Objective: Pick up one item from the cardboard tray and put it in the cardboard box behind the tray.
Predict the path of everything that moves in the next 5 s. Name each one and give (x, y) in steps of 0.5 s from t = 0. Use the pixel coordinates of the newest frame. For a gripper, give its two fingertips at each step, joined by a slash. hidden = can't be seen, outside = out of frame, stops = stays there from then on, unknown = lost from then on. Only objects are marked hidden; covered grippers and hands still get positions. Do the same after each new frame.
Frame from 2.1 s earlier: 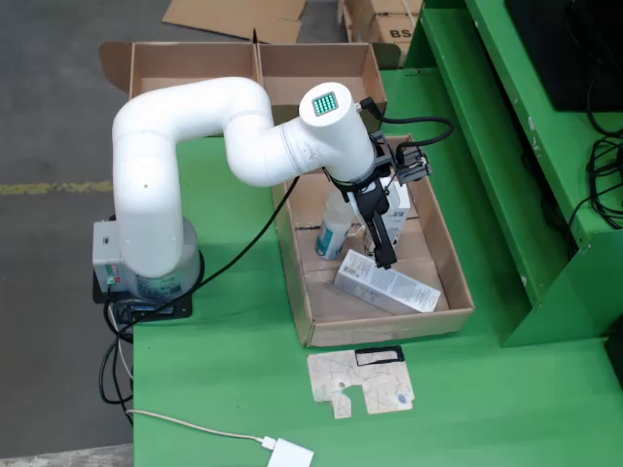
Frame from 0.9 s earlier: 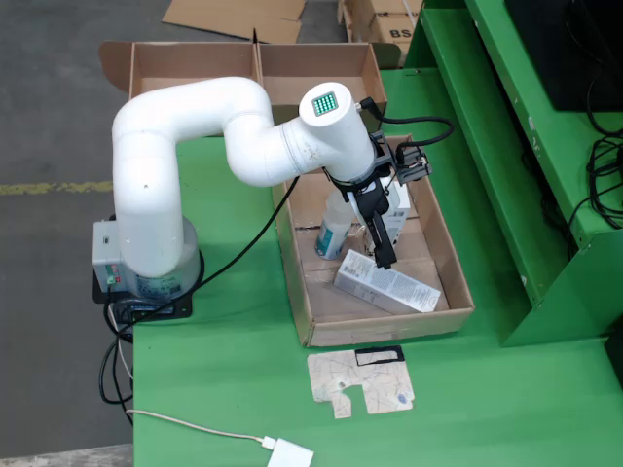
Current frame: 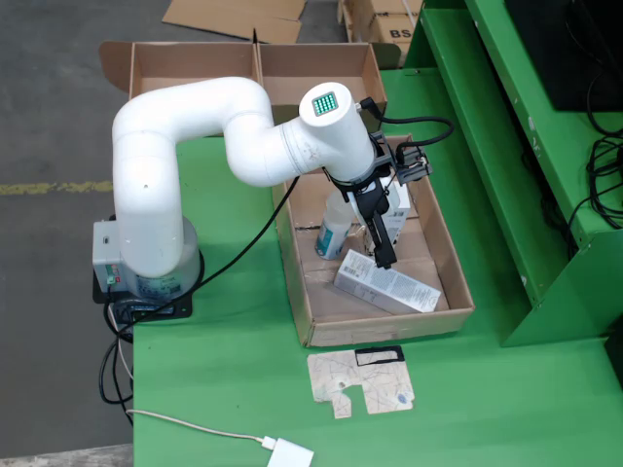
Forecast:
robot gripper: (386, 265)/(368, 236) (386, 265)/(368, 236) (386, 265)/(368, 236) (389, 261)/(370, 233) (392, 254)/(373, 227) (393, 241)/(372, 216) (393, 234)/(372, 209) (389, 220)/(369, 195) (388, 212)/(367, 188) (393, 215)/(372, 190) (402, 221)/(381, 193)

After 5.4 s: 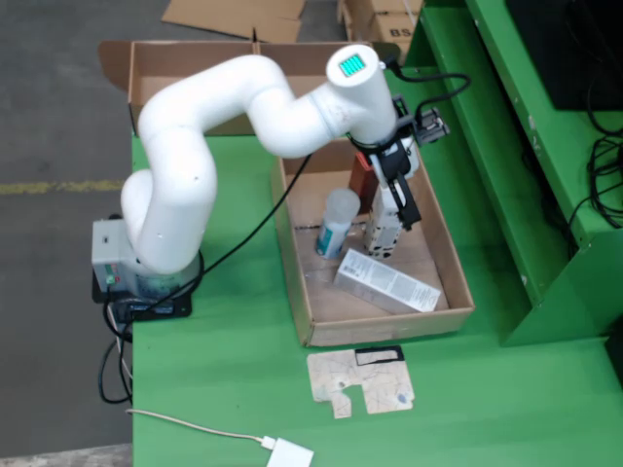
robot gripper: (410, 225)/(388, 196) (418, 224)/(396, 194) (426, 223)/(404, 193) (431, 220)/(409, 191) (431, 214)/(409, 186) (431, 209)/(408, 182) (429, 210)/(407, 183) (427, 217)/(405, 189) (424, 225)/(403, 197) (424, 231)/(403, 202) (424, 234)/(403, 206)

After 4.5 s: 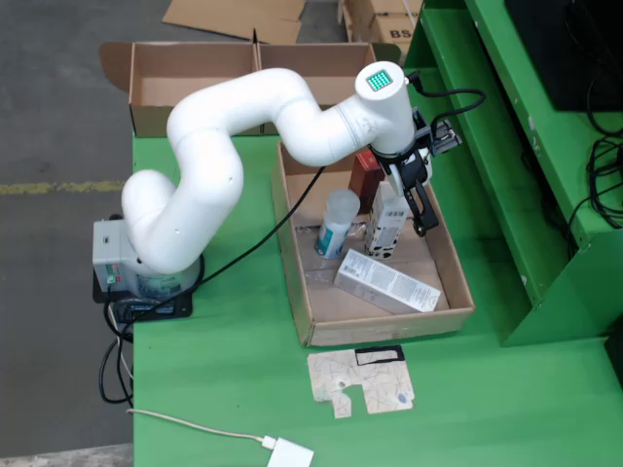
robot gripper: (424, 231)/(403, 202) (424, 234)/(403, 206) (422, 239)/(402, 210) (422, 241)/(402, 213) (420, 245)/(400, 216) (417, 249)/(397, 220) (417, 249)/(397, 220) (417, 249)/(397, 220) (410, 239)/(396, 219) (409, 232)/(396, 216) (409, 232)/(396, 216)

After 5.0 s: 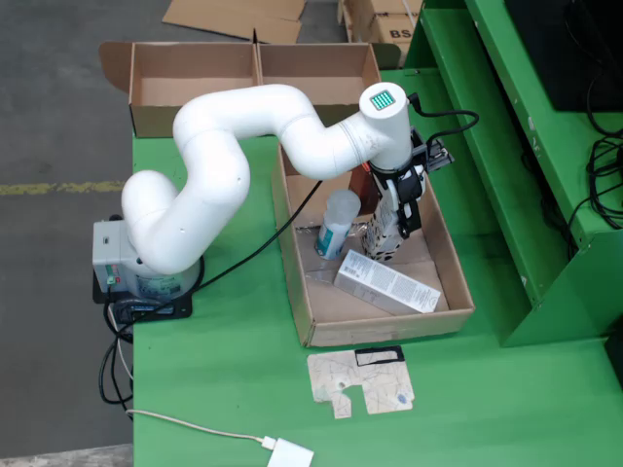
white carton with black spots: (387, 223) (387, 223) (386, 223) (396, 201) (398, 179) (390, 175) (401, 132) (430, 50) hidden hidden hidden
robot gripper: (409, 232)/(396, 216) (409, 232)/(396, 216) (405, 231)/(392, 214) (410, 205)/(395, 191) (411, 183)/(396, 169) (402, 172)/(388, 157) (411, 125)/(396, 112) (429, 42)/(416, 34) outside outside outside

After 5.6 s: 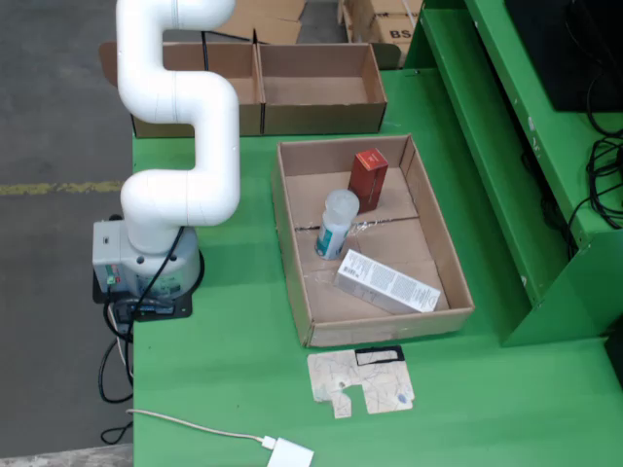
white carton with black spots: hidden hidden hidden hidden (312, 2) (308, 7) (324, 13) (319, 10) (293, 8) (299, 41) (305, 60)
robot gripper: outside outside outside outside outside outside (333, 9)/(318, 3) (335, 8)/(320, 2) outside outside (317, 52)/(302, 43)

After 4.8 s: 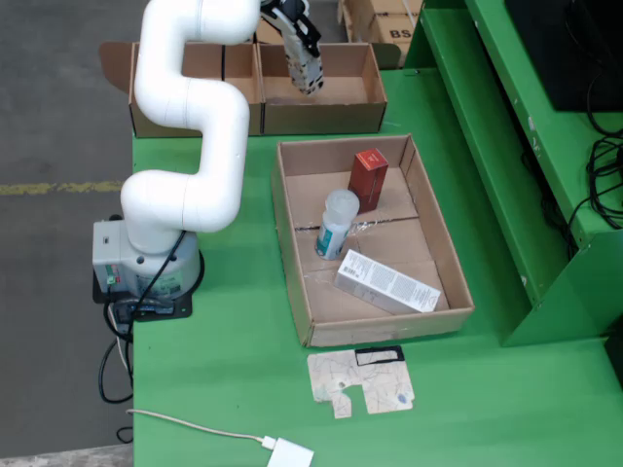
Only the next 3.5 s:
white carton with black spots: (303, 60) (309, 60) (309, 60) (309, 60) (309, 60) (310, 71) (311, 78) (312, 78)
robot gripper: (314, 53)/(300, 43) (320, 52)/(306, 43) (320, 52)/(306, 43) (320, 52)/(306, 43) (320, 52)/(306, 43) (323, 52)/(305, 42) (327, 53)/(305, 41) (330, 53)/(305, 41)

